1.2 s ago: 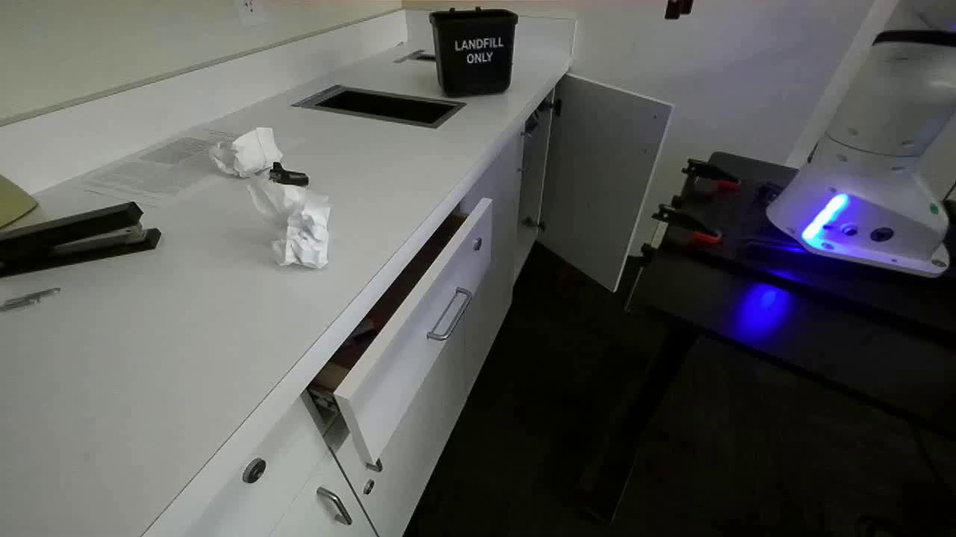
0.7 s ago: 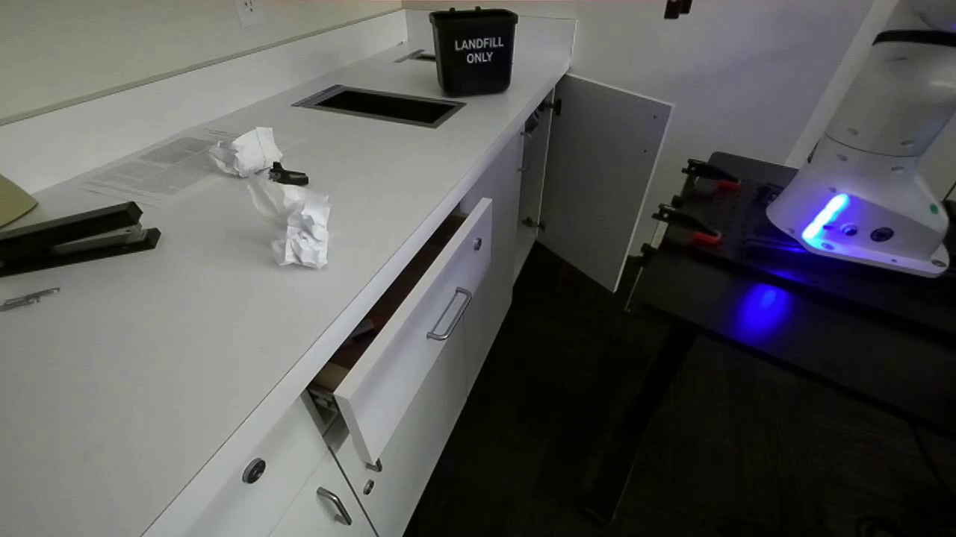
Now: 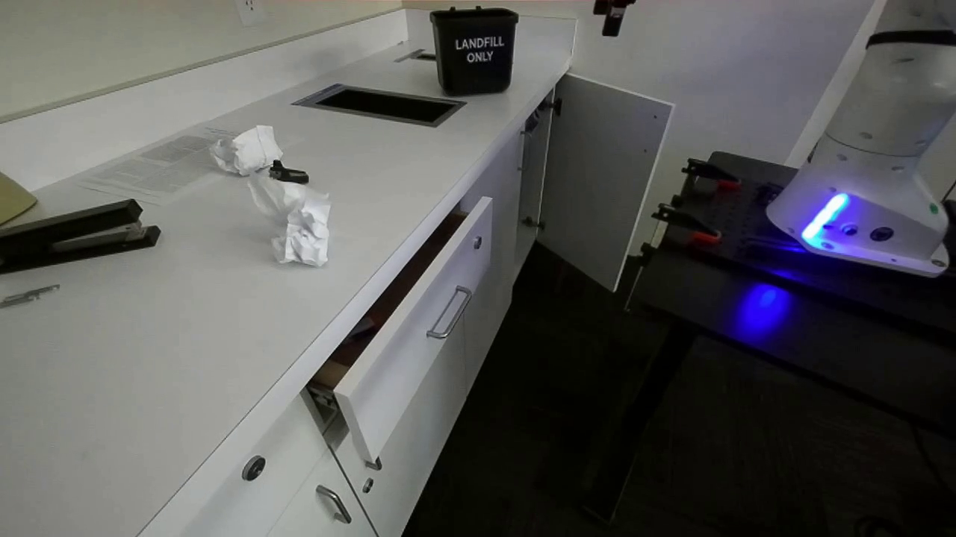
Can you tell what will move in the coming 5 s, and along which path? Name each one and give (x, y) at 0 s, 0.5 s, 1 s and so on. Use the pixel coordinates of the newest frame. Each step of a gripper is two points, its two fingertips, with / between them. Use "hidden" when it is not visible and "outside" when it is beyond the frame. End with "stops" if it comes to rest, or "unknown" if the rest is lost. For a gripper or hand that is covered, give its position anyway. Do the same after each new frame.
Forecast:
crumpled white paper: (296, 221) (296, 221) (296, 221) (296, 221) (296, 221) (296, 221) (297, 220) (298, 217) (311, 163) (334, 65) (348, 6)
gripper: (597, 16)/(607, 36) (547, 26)/(565, 50) (528, 19)/(542, 43) (421, 40)/(424, 66) (340, 100)/(337, 129) (295, 153)/(291, 186) (294, 183)/(290, 211) (286, 207)/(285, 216) (288, 203)/(288, 203) (284, 73)/(284, 73) outside

